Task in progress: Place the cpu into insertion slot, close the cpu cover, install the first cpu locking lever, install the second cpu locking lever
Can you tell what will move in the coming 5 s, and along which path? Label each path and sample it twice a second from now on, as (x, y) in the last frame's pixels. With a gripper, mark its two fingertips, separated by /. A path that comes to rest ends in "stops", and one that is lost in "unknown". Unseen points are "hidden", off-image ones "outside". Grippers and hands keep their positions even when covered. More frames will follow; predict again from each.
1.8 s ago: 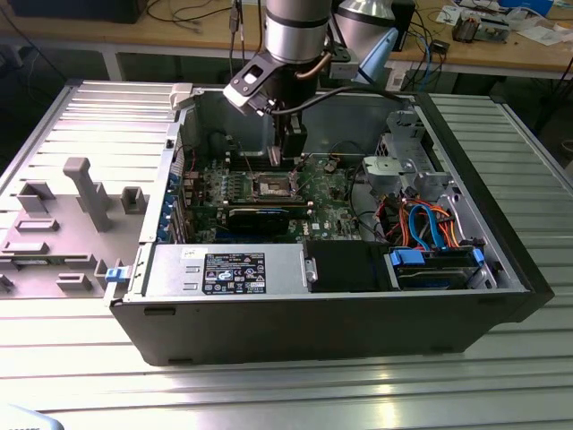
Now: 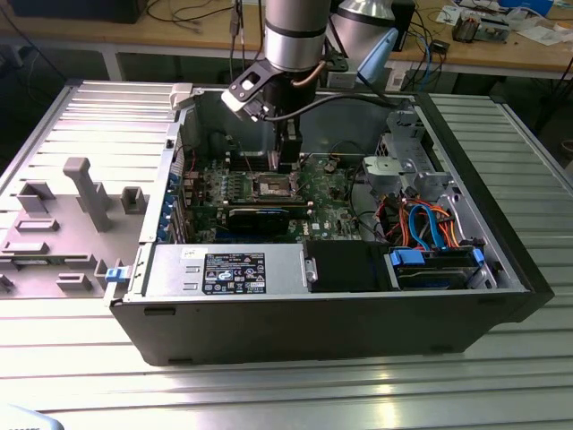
silver CPU chip: (282, 160) (281, 162) (281, 163) (280, 165) (279, 167) (278, 169) (277, 172) (276, 175) (275, 178) stops
gripper: (283, 173)/(281, 155) (283, 174)/(280, 156) (281, 175)/(279, 158) (281, 177)/(279, 160) (279, 180)/(277, 163) (279, 181)/(277, 164) (278, 183)/(277, 166) (275, 184)/(274, 167) (275, 188)/(274, 171) (274, 190)/(273, 173) (273, 192)/(273, 176)

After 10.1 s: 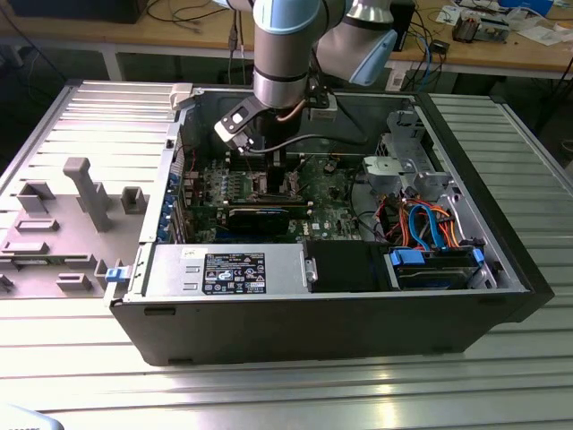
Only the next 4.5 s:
gripper: (273, 192)/(272, 172) (273, 190)/(273, 170) (274, 188)/(273, 169) (274, 183)/(274, 171) (274, 176)/(274, 173) (275, 172)/(275, 172) (275, 167)/(275, 167) (275, 161)/(275, 161) (276, 153)/(276, 153) (276, 151)/(276, 151)

